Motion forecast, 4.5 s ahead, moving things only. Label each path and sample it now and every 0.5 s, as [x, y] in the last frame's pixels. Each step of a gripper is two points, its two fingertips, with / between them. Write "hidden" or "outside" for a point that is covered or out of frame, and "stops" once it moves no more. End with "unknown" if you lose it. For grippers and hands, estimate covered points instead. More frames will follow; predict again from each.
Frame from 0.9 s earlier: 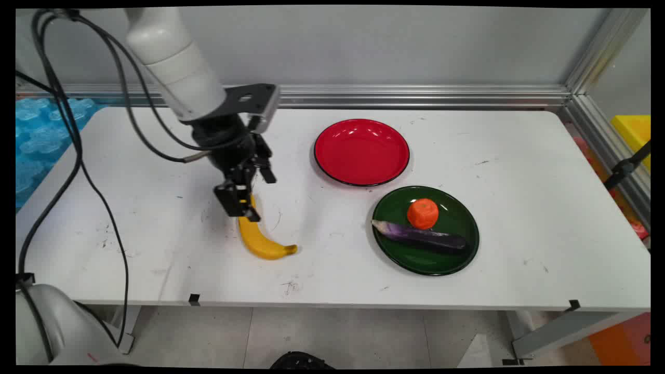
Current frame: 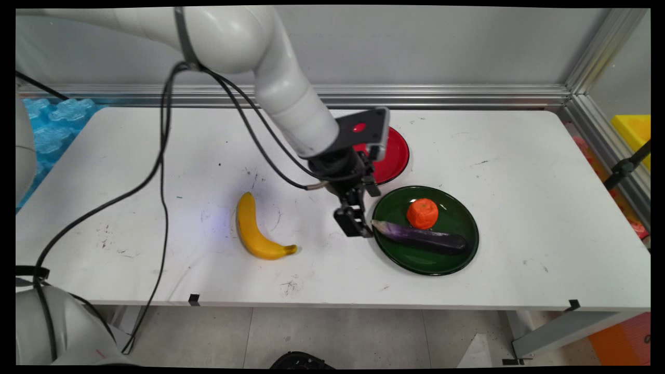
purple eggplant: [421, 236] [421, 236] [421, 236] [421, 235] [422, 230] [427, 216] [413, 184] [381, 156] [361, 151] [360, 156]
black robot gripper: [368, 235]/[375, 194] [388, 246]/[393, 205] [400, 245]/[403, 211] [406, 249]/[409, 222] [407, 238]/[410, 223] [410, 225]/[414, 209] [397, 191]/[401, 175] [366, 162]/[371, 147] [347, 157]/[352, 143] [348, 162]/[352, 148]

